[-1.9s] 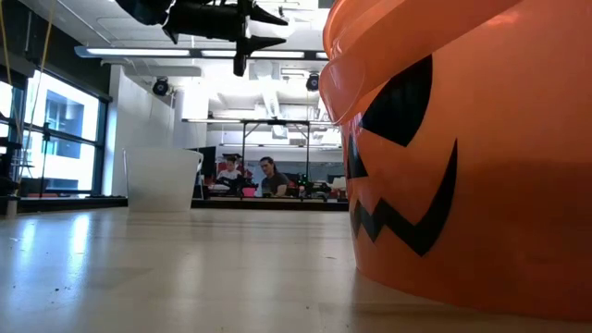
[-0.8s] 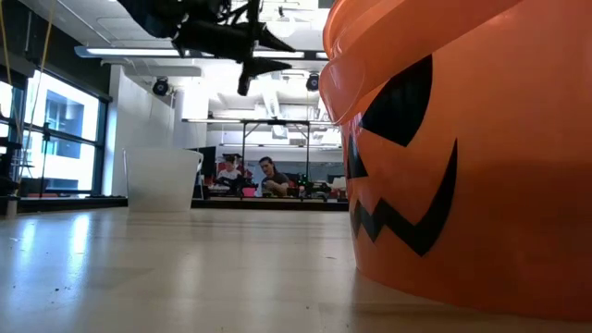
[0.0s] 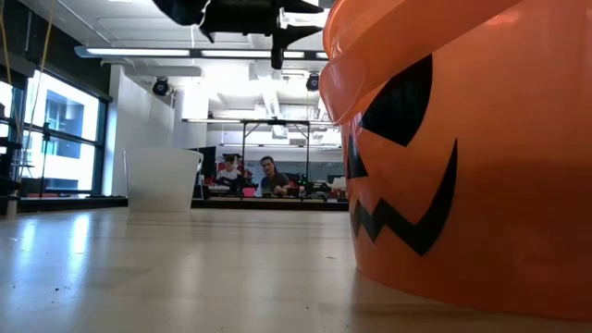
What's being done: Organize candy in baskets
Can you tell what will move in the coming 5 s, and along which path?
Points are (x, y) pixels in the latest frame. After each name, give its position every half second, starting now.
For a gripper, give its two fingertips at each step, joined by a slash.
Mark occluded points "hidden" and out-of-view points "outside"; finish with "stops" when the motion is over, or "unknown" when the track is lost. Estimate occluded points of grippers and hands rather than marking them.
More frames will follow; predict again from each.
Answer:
pinkish wrapped candy: hidden hidden hidden (326, 15) (315, 18) (312, 18) (312, 20) (311, 22) (310, 24) (265, 56) (208, 95)
robot's left gripper: (322, 25)/(323, 10) (328, 19)/(329, 5) (329, 14)/outside (329, 13)/outside (331, 9)/outside (331, 6)/outside (330, 8)/outside (328, 6)/(328, 5) (325, 14)/(325, 13) (306, 51)/(306, 51) (234, 107)/(234, 107)
robot's right gripper: (368, 46)/(368, 46) (343, 25)/(343, 25) (338, 22)/(338, 22) (334, 22)/(334, 22) (317, 27)/(317, 27) (318, 26)/(318, 26) (317, 23)/(317, 23) (317, 22)/(317, 22) (316, 23)/(321, 31) (330, 51)/(341, 61) (367, 84)/(379, 90)

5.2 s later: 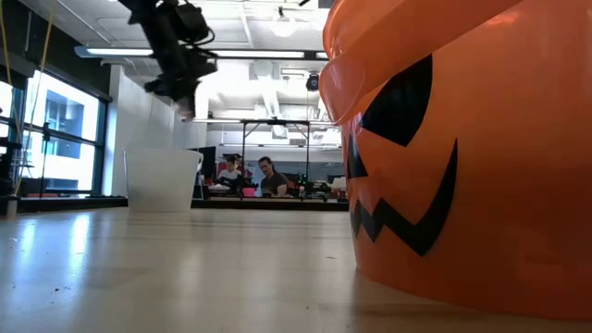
robot's left gripper: (199, 116)/(199, 116) (174, 123)/(176, 123) (219, 106)/(223, 101) (238, 93)/(242, 88) (235, 94)/(239, 90) (243, 85)/(247, 80) (244, 84)/(248, 79) (244, 83)/(248, 78) (244, 84)/(248, 79) (246, 85)/(250, 80) (256, 79)/(260, 72)
robot's right gripper: (367, 85)/(380, 91) (371, 88)/(383, 93) (446, 116)/(459, 115) (476, 172)/(490, 171) (483, 187)/(497, 187) (482, 190)/(495, 190) (490, 232)/(506, 234) (504, 238)/(508, 238) (495, 193)/(495, 193) (450, 83)/(450, 84) outside

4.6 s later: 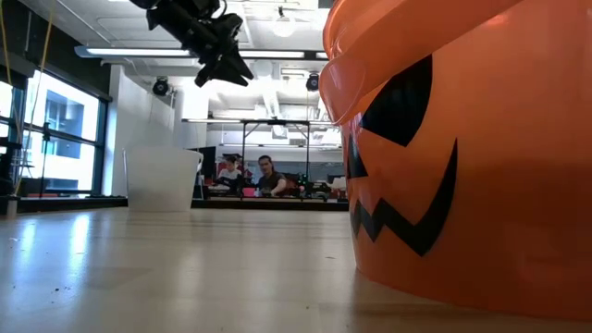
robot's left gripper: (248, 84)/(252, 78) (258, 77)/(261, 71) (262, 74)/(265, 66) (260, 76)/(263, 69) (259, 76)/(262, 71) (250, 78)/(253, 74) (249, 73)/(253, 69) (253, 65)/(256, 61) (252, 65)/(256, 61) (251, 68)/(254, 65) (246, 78)/(250, 74)
robot's right gripper: (442, 53)/(443, 54) outside outside (452, 7)/(487, 35) (446, 100)/(467, 102) (439, 159)/(458, 158) (437, 198)/(456, 198) (438, 208)/(457, 210) (437, 230)/(456, 231) (437, 223)/(439, 224) (425, 181)/(426, 181)

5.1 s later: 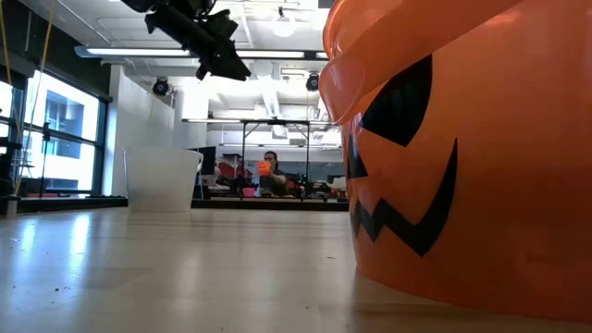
robot's left gripper: (246, 79)/(250, 75) (246, 78)/(250, 75) (245, 80)/(249, 76) (239, 89)/(242, 85) (239, 90)/(242, 86) (240, 87)/(244, 84) (240, 88)/(243, 84) (223, 99)/(227, 97) (232, 86)/(236, 83) (238, 71)/(243, 69) (234, 74)/(238, 72)
robot's right gripper: (418, 162)/(420, 162) (395, 56)/(397, 57) outside outside outside outside (390, 59)/(408, 63) (439, 138)/(457, 140) (427, 186)/(442, 193) (418, 199)/(431, 206) (400, 220)/(413, 226)

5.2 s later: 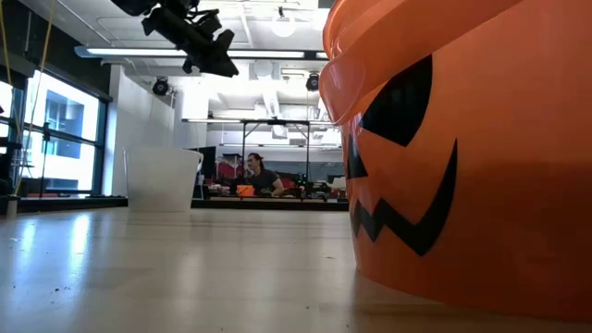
robot's left gripper: (233, 75)/(238, 73) (231, 82)/(235, 80) (227, 90)/(231, 88) (232, 89)/(236, 86) (251, 72)/(255, 69) (265, 63)/(269, 58) (262, 64)/(266, 59) (249, 71)/(253, 68) (249, 65)/(253, 61) stops
robot's right gripper: (405, 227)/(419, 233) (413, 233)/(414, 233) (408, 197)/(409, 197) (427, 98)/(427, 98) outside outside outside (506, 145)/(530, 147) (477, 160)/(490, 159) (479, 207)/(487, 204) (474, 228)/(481, 224)

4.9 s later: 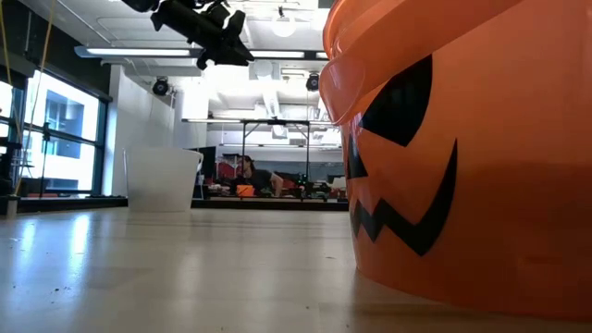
robot's left gripper: (249, 63)/(253, 59) (249, 63)/(253, 60) (246, 71)/(251, 67) (248, 71)/(252, 67) (257, 67)/(261, 62) (259, 69)/(263, 64) (260, 69)/(263, 64) (256, 71)/(259, 66) (257, 59)/(261, 55) (257, 53)/(260, 48) (257, 54)/(260, 49)
robot's right gripper: (473, 227)/(481, 223) (489, 219)/(490, 218) (443, 124)/(443, 124) outside outside outside (419, 7)/(436, 18) (471, 130)/(483, 127) (471, 170)/(483, 168) (467, 186)/(483, 184) (479, 213)/(491, 207)

